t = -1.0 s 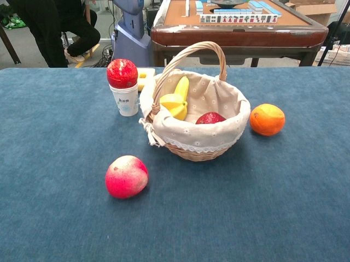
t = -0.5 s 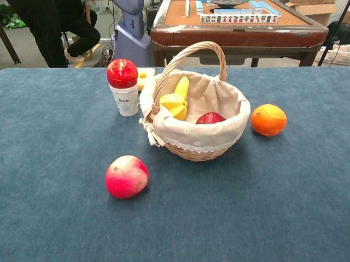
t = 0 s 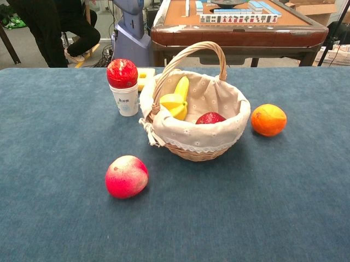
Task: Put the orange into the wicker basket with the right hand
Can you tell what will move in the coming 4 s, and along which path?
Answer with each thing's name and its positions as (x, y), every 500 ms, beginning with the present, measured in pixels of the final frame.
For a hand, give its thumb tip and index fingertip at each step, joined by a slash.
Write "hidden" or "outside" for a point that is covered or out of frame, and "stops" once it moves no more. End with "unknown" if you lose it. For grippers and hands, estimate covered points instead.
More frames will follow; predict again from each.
orange: (269, 120) (269, 120) (269, 120) (270, 118) (278, 103) (274, 83) (225, 100) (195, 116) (195, 116)
five-fingered robot hand: outside (337, 122)/(307, 70) (294, 129)/(269, 86) (277, 130)/(255, 95) (281, 116)/(262, 87) (281, 98)/(257, 60) (254, 103)/(228, 50) (287, 94)/(261, 37) outside

